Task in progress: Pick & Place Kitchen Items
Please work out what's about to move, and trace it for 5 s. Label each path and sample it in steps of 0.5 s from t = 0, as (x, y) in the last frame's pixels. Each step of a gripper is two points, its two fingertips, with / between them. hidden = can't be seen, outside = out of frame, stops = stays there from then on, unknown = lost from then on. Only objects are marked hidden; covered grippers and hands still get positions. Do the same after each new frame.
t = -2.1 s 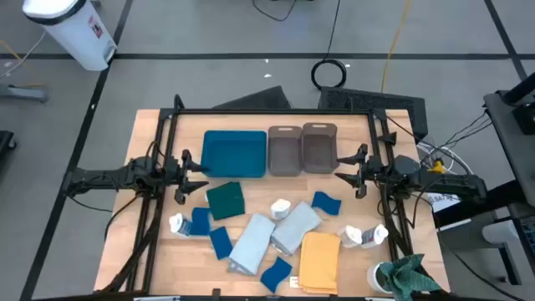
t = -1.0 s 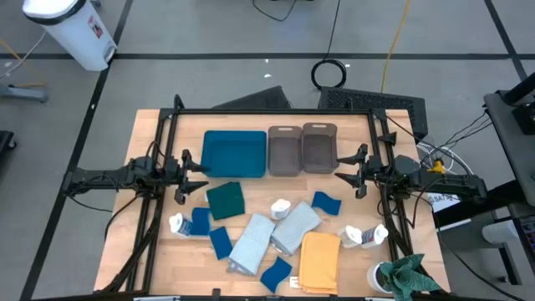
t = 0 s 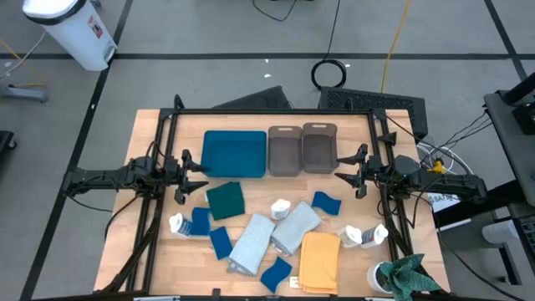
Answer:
robot's left gripper: (211, 170)/(209, 183) (211, 170)/(209, 183) (211, 170)/(209, 183) (211, 170)/(209, 183) (211, 170)/(209, 183) (209, 165)/(208, 178) (208, 162)/(207, 171) (194, 184)/(196, 194) (174, 208)/(184, 214) (170, 218)/(181, 222) (174, 220)/(187, 226)

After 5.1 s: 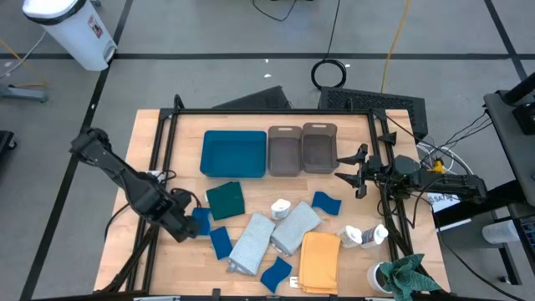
white bottle with blue label: hidden hidden (204, 201) (231, 169) (246, 164) (260, 158) (264, 159) (267, 158) (283, 147) (292, 146) (283, 152)
robot's left gripper: (174, 221)/(187, 227) (176, 222)/(183, 225) (192, 194)/(197, 200) (219, 166)/(222, 174) (246, 153)/(247, 160) (253, 151)/(253, 158) (256, 155)/(256, 162) (263, 151)/(263, 161) (259, 137)/(258, 158) (266, 143)/(263, 162) (285, 148)/(282, 163)
robot's right gripper: (334, 175)/(335, 164) (334, 175)/(335, 164) (334, 175)/(335, 164) (334, 175)/(335, 164) (337, 165)/(339, 155) (318, 154)/(322, 142) (272, 162)/(273, 148) (267, 166)/(267, 159) (281, 154)/(281, 150) (288, 152)/(288, 148) (275, 159)/(275, 155)

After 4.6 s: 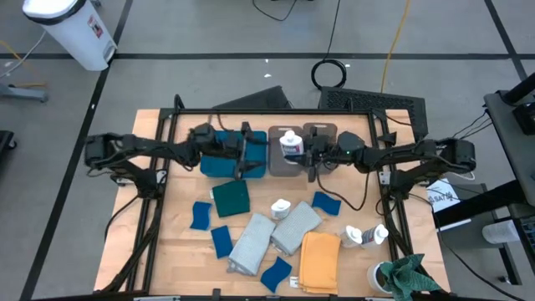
white bottle with blue label: (292, 147) (281, 153) (279, 152) (280, 154) (280, 156) (280, 157) (281, 157) (282, 157) (285, 156) (296, 147) (307, 139)
robot's left gripper: (271, 145)/(268, 163) (285, 149)/(283, 163) (283, 151)/(282, 156) (283, 152)/(282, 157) (283, 152)/(282, 158) (283, 151)/(282, 157) (283, 153)/(282, 158) (283, 153)/(282, 158) (281, 143)/(281, 157) (278, 137)/(278, 154) (278, 137)/(278, 154)
robot's right gripper: (285, 154)/(285, 150) (274, 160)/(274, 155) (279, 166)/(280, 156) (296, 141)/(299, 129) (279, 145)/(281, 133) (280, 153)/(281, 138) (273, 155)/(274, 140) (273, 148)/(273, 141) (281, 144)/(281, 139) (307, 122)/(309, 118) (318, 119)/(321, 116)

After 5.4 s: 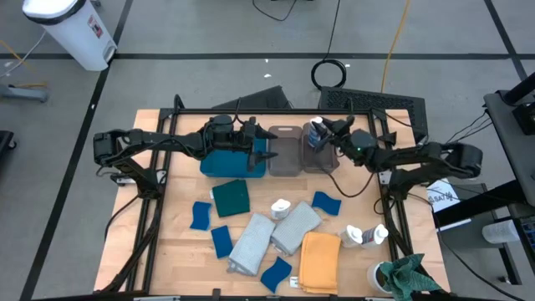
robot's left gripper: (278, 137)/(278, 154) (277, 135)/(278, 152) (277, 135)/(278, 152) (278, 144)/(277, 159) (264, 184)/(260, 201) (254, 217)/(252, 233) (259, 216)/(258, 231) (254, 210)/(254, 224) (258, 206)/(259, 220) (264, 206)/(265, 220) (268, 206)/(270, 220)
robot's right gripper: (314, 119)/(318, 116) (312, 120)/(315, 118) (309, 123)/(317, 118) (310, 125)/(321, 116) (310, 153)/(318, 139) (311, 178)/(316, 162) (315, 189)/(319, 173) (318, 195)/(320, 178) stops

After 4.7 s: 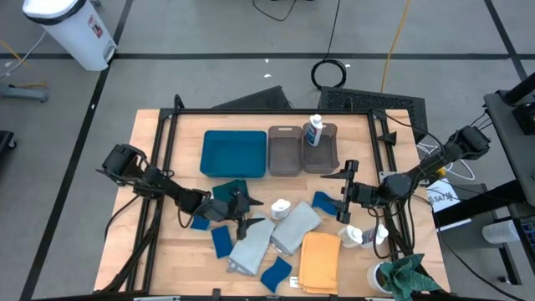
robot's left gripper: (264, 205)/(266, 219) (273, 206)/(275, 220) (280, 205)/(282, 219) stops
robot's right gripper: (318, 195)/(321, 178) (318, 195)/(321, 178) (318, 195)/(321, 178) (318, 195)/(321, 178) (317, 192)/(319, 175) (297, 205)/(299, 189) (285, 207)/(285, 191) (279, 207)/(278, 193) (276, 207)/(277, 192) (278, 209)/(280, 194) (279, 211)/(279, 197)

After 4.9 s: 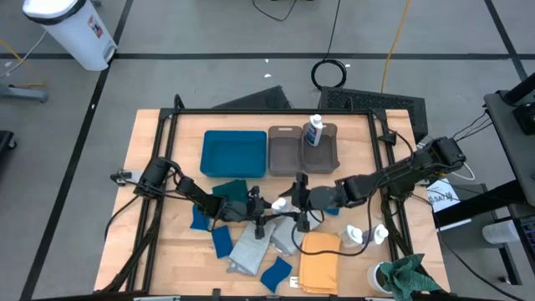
white plastic bottle: (280, 208) (280, 208) (280, 209) (280, 209) (280, 209) (291, 192) (302, 174) (313, 158) (323, 144) (331, 133) (329, 133)
robot's left gripper: (279, 209)/(280, 216) (279, 209)/(280, 216) (279, 209)/(280, 216) (279, 209)/(280, 216) (279, 205)/(281, 222) (277, 202)/(279, 220) (278, 197)/(279, 217) stops
robot's right gripper: (279, 211)/(279, 197) (279, 209)/(279, 200) (279, 207)/(279, 201) (279, 207)/(279, 201) (279, 207)/(279, 201) (285, 205)/(285, 199) (296, 181)/(298, 176) (327, 146)/(331, 141) (336, 126)/(340, 123) (332, 123)/(336, 120) (331, 122)/(335, 119)

